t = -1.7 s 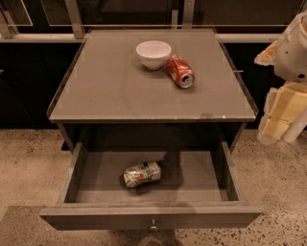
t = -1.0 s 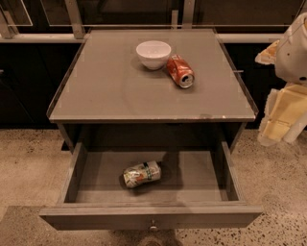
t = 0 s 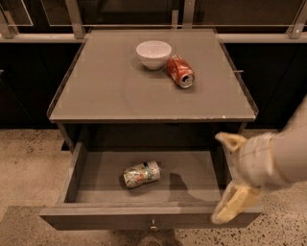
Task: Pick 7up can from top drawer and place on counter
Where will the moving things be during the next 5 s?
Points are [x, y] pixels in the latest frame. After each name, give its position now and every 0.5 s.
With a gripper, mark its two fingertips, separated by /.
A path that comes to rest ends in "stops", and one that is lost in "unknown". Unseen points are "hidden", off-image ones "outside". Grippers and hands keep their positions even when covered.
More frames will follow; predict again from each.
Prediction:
white gripper with yellow fingers: [216, 136]/[215, 220] [203, 153]/[198, 231] [197, 151]/[194, 223] [192, 139]/[191, 206] [181, 137]/[180, 197] [171, 139]/[168, 193] [170, 141]/[164, 193] [171, 141]/[163, 193] [167, 140]/[157, 191] [162, 140]/[151, 191] [155, 144]/[146, 195]

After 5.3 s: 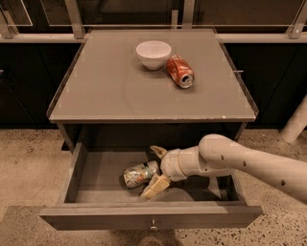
7up can: [142, 174] [141, 174] [140, 174] [142, 172] [152, 172] [167, 171] [173, 169] [166, 149] [148, 127] [127, 111] [103, 108]
white gripper with yellow fingers: [151, 147]/[142, 197] [147, 153]/[140, 190] [144, 160]/[140, 184] [147, 159]/[142, 183] [157, 157]/[152, 184] [174, 156]/[167, 185] [180, 154]/[172, 184] [173, 133]/[167, 165] [152, 109]/[151, 141] [130, 93]/[132, 123] [106, 90]/[110, 119]

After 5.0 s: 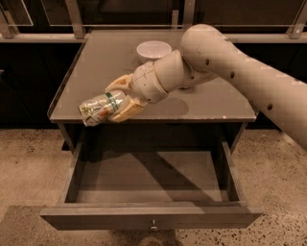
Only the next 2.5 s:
7up can: [103, 108] [97, 103] [95, 97] [98, 97] stops
white gripper with yellow fingers: [106, 90]/[110, 119] [102, 86]/[103, 114] [102, 80]/[102, 107] stops

